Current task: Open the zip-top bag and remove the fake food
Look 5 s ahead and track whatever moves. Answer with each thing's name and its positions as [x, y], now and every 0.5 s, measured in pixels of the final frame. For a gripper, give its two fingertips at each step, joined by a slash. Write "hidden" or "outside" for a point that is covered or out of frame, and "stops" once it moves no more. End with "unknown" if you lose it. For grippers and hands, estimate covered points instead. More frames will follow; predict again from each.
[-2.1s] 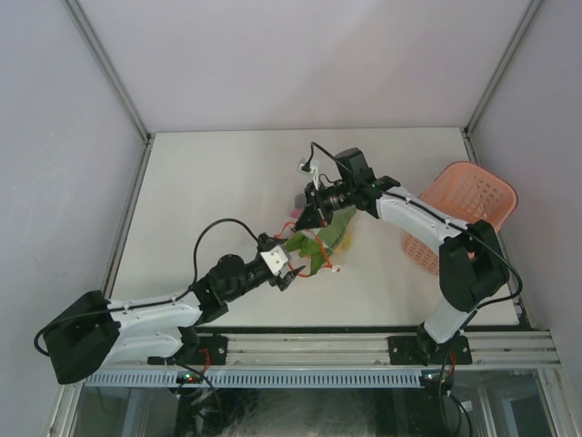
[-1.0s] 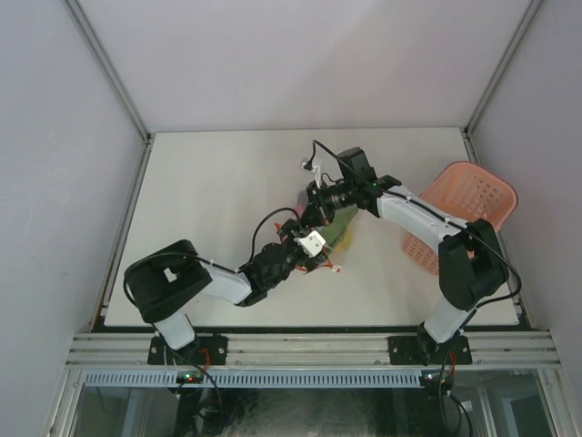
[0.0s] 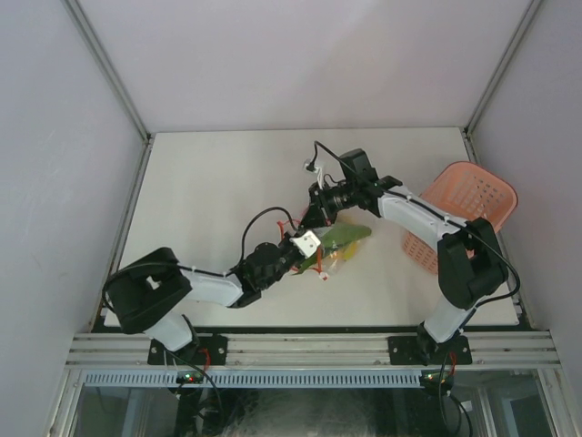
green leafy vegetable: [331, 243] [325, 248] [320, 249] [314, 248] [301, 243] [294, 244] [293, 243] [307, 244] [308, 252] [309, 257] [308, 262]
yellow banana: [349, 242] [350, 240] [349, 237] [349, 233] [349, 233] [350, 232] [352, 232] [355, 229] stops
robot's left gripper: [314, 234]/[314, 234] [308, 238]/[308, 238] [303, 246]/[303, 246] [296, 246]/[296, 246] [278, 238]/[278, 238] [271, 246]/[271, 246] [275, 240]/[275, 240] [288, 239]/[288, 239] [293, 245]/[293, 245] [277, 244]/[293, 261] [273, 247]/[290, 264]

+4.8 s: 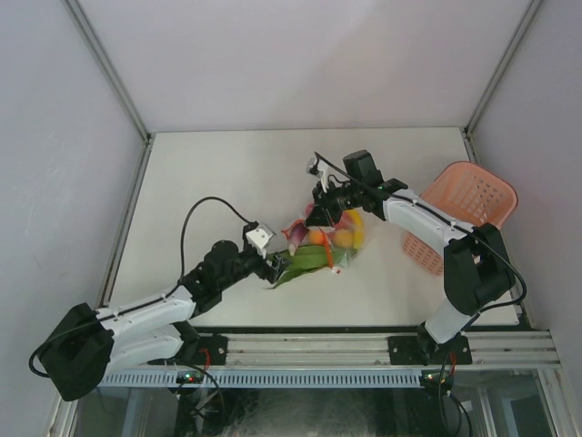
green leafy vegetable: [308, 260] [307, 264] [313, 269] [307, 270] [293, 270] [279, 277] [268, 275] [258, 266] [274, 264] [291, 263] [307, 261]
purple eggplant: [296, 237] [297, 240] [299, 243] [299, 243] stops
robot's left gripper: [272, 242]/[290, 259] [279, 259]/[294, 279] [296, 270]/[298, 273] [293, 273]/[293, 273] [278, 278]/[278, 278] [265, 281]/[265, 281] [254, 291]/[254, 291] [251, 281]/[251, 281] [275, 263]/[275, 263] [298, 265]/[298, 265] [304, 265]/[304, 265]
robot's right gripper: [305, 224]/[305, 223] [305, 224]/[305, 223] [305, 224]/[305, 223] [305, 226]/[306, 225] [310, 229]/[310, 229] [309, 230]/[310, 229] [310, 228]/[310, 227] [315, 222]/[315, 220] [328, 235]/[327, 218] [329, 244]/[325, 217] [323, 259]/[315, 225]

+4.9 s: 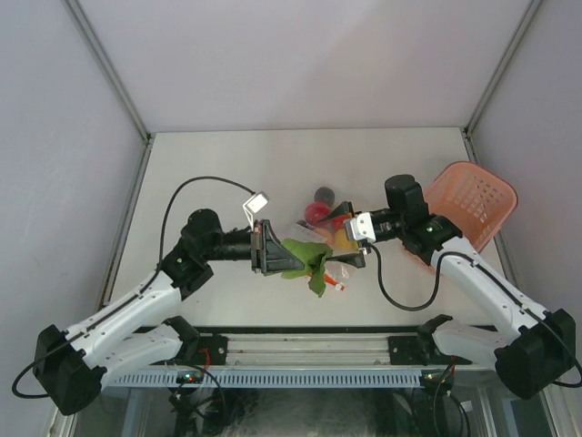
green leafy vegetable: [306, 261] [308, 262] [311, 259] [312, 253] [313, 245] [314, 229] [339, 195] [395, 163] [451, 154] [481, 156] [485, 168]
robot's left gripper: [304, 265]/[304, 265] [307, 262]/[307, 262] [309, 259]/[309, 259] [308, 258]/[308, 258] [309, 250]/[309, 252] [270, 219]/[279, 238] [235, 212]/[259, 231] [223, 219]/[251, 235] [219, 218]/[247, 233] stops
robot's right gripper: [324, 258]/[316, 224] [317, 267]/[307, 233] [315, 272]/[303, 238] [312, 270]/[302, 241] [307, 256]/[305, 249] [318, 241]/[316, 234] [346, 209]/[347, 202] [397, 178]/[402, 173] [441, 169]/[447, 167] [467, 170]/[473, 171] [474, 181]/[480, 184]

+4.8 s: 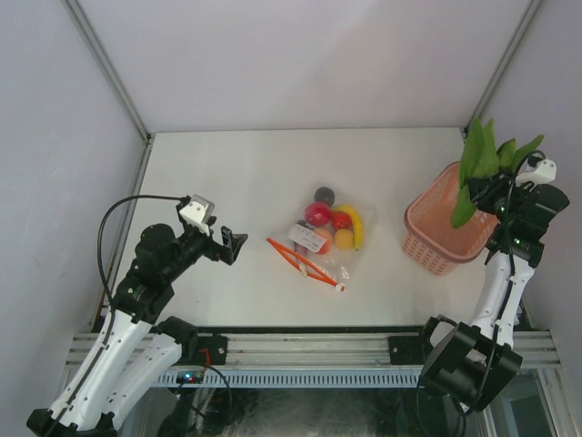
green leafy vegetable: [485, 166] [486, 174] [481, 181] [465, 185] stops
robot's left gripper: [218, 219]/[246, 234] [218, 219]/[246, 234] [217, 218]/[245, 234] [217, 218]/[245, 234] [217, 218]/[246, 234] [222, 219]/[249, 235] [242, 226]/[263, 236] [274, 256]/[287, 260] [286, 262]/[295, 262] [286, 267]/[294, 267] [295, 251]/[307, 250]
robot's right gripper: [472, 180]/[477, 182] [475, 190]/[480, 194] [475, 193]/[484, 200] [467, 188]/[493, 205] [464, 185]/[491, 199] [426, 194]/[446, 187] [377, 225]/[385, 202] [345, 242]/[355, 217] [330, 245]/[342, 228] [330, 237]/[338, 231] [330, 238]/[336, 233]

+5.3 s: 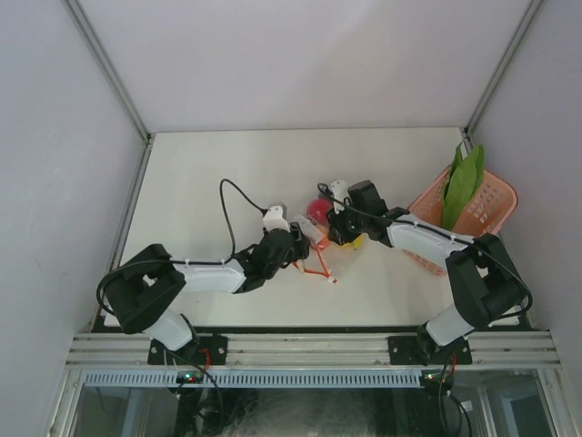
purple eggplant: [301, 244] [303, 241] hidden hidden [292, 258] [283, 267] [296, 272] [309, 276] [324, 277] stops
robot's left gripper: [294, 242]/[309, 240] [292, 243]/[305, 243] [291, 241]/[306, 241] [287, 240]/[298, 241] [283, 259]/[294, 261] [272, 272]/[283, 276] [265, 278]/[275, 283] [300, 277]/[306, 280] [316, 286]/[322, 288] [321, 289]/[326, 292] [319, 290]/[324, 293]
robot's right gripper: [329, 238]/[334, 234] [329, 239]/[334, 235] [330, 240]/[335, 236] [330, 240]/[335, 236] [333, 239]/[337, 235] [332, 238]/[336, 235] [330, 243]/[332, 236] [340, 262]/[337, 244] [347, 288]/[336, 256] [336, 291]/[324, 267] [333, 287]/[326, 273]

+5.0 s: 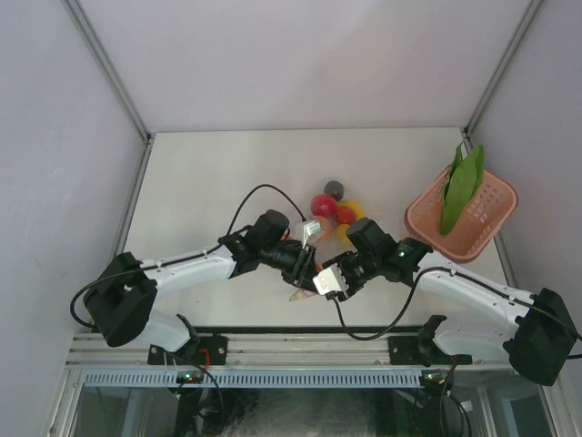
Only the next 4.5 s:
purple eggplant: [325, 277] [326, 276] [330, 276] [349, 244] [390, 204] [421, 183] [457, 174] [495, 173] [503, 181] [502, 187]
robot's left gripper: [319, 290]/[324, 293] [315, 282]/[324, 289] [299, 265]/[310, 276] [279, 243]/[292, 258] [264, 244]/[280, 257] [266, 250]/[281, 261] [266, 252]/[281, 263] [266, 255]/[281, 265] stops
robot's right gripper: [333, 287]/[326, 273] [332, 285]/[325, 271] [340, 283]/[334, 269] [356, 255]/[356, 239] [389, 222]/[396, 208] [415, 204]/[426, 195] [443, 193]/[456, 191] [474, 189]/[487, 196] [478, 195]/[490, 204] [480, 201]/[492, 210]

